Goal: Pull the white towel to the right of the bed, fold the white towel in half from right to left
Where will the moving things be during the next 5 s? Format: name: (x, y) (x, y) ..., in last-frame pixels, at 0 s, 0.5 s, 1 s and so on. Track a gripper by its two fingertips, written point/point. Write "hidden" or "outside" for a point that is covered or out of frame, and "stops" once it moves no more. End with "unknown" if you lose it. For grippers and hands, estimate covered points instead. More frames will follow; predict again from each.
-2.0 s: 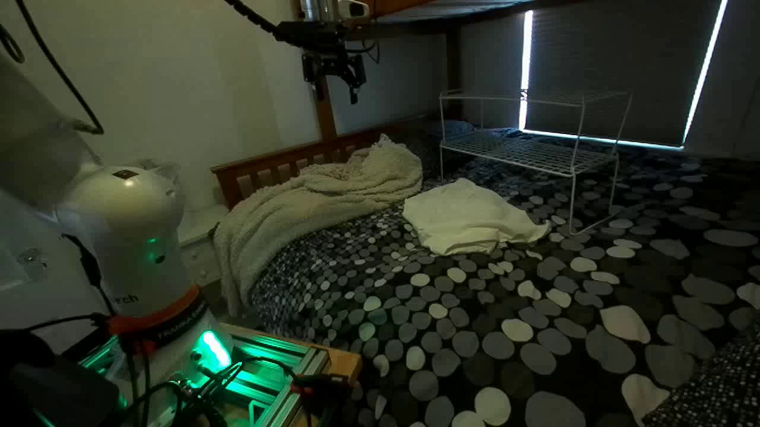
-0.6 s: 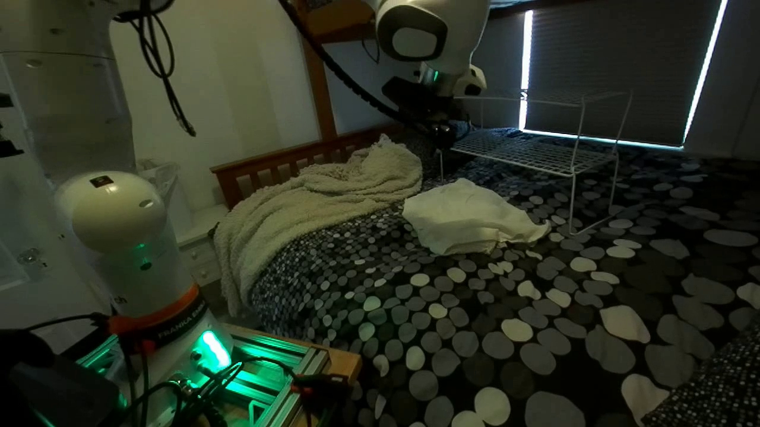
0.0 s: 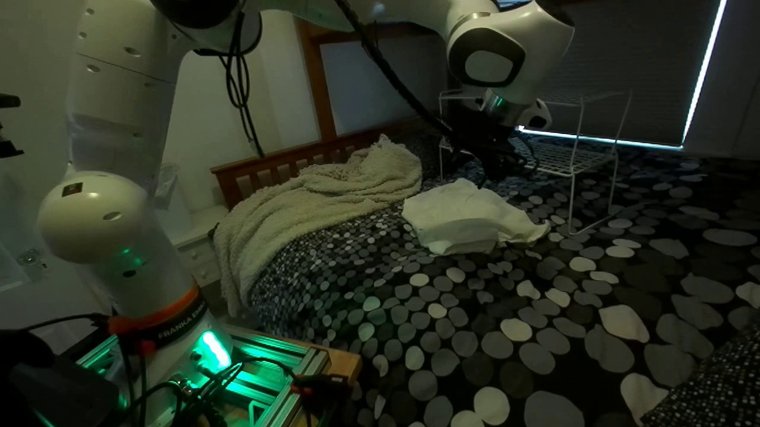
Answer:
white towel: (468, 217) (468, 217) (468, 217) (468, 217) (468, 217) (468, 217) (466, 216) (464, 217) (470, 225) (483, 240) (497, 251)
gripper: (479, 187)/(452, 164) (483, 187)/(455, 164) (489, 201)/(467, 175) (493, 238)/(478, 208) (497, 248)/(485, 219) (495, 256)/(484, 227) (482, 244)/(477, 230) (480, 231)/(479, 230) (491, 242)/(490, 240) (520, 256)/(519, 254) (554, 265)/(552, 263)

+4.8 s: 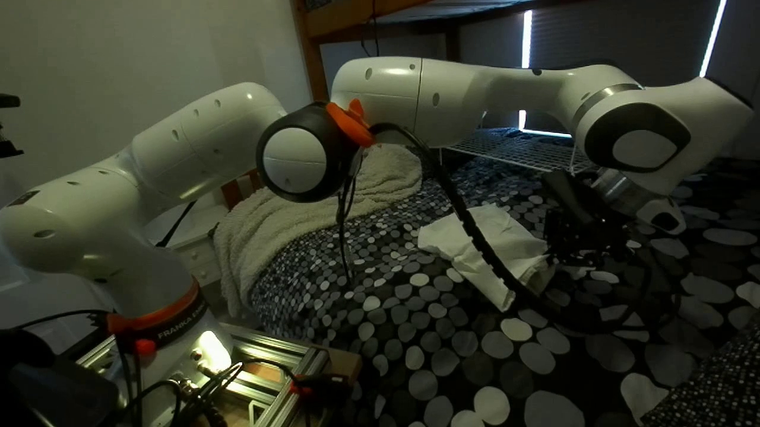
white towel: (495, 251) (498, 250) (493, 245) (486, 239) (481, 235) stops
gripper: (544, 268)/(543, 265) (545, 246)/(543, 244) (517, 216)/(515, 215) (481, 202)/(480, 201) (464, 204)/(463, 203) (459, 213)/(458, 212) (464, 227)/(458, 220) (476, 210)/(459, 193) (490, 193)/(464, 178) (484, 193)/(457, 178) (481, 199)/(453, 184)

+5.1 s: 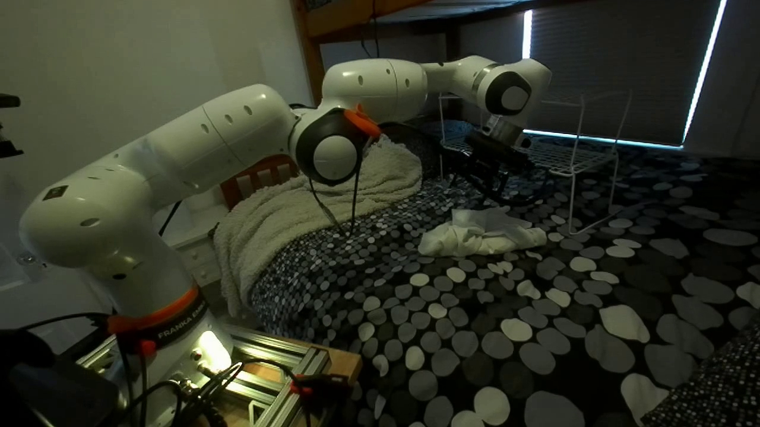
gripper: (481, 205)/(452, 190) (493, 211)/(463, 200) (490, 218)/(466, 210) (486, 222)/(476, 219) (476, 219)/(475, 219) (450, 205)/(449, 204) (434, 195)/(433, 195) (433, 208)/(432, 208) (432, 208)/(431, 207) (427, 219)/(426, 219) (425, 234)/(424, 234)

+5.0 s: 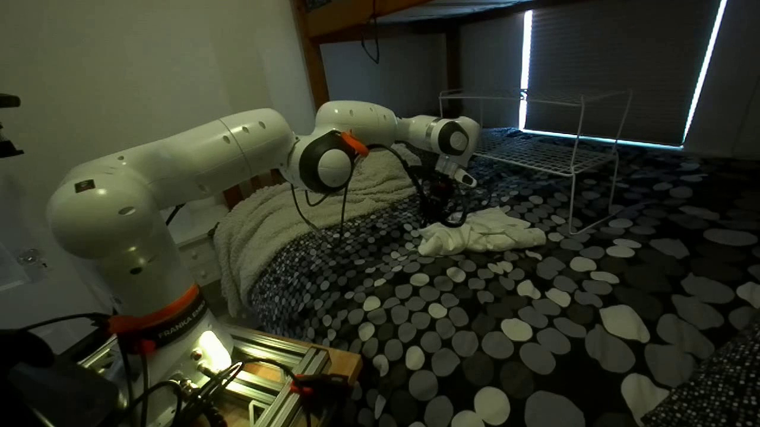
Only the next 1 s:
gripper: (425, 234)/(424, 234) (434, 224)/(425, 220) (451, 186)/(430, 183)

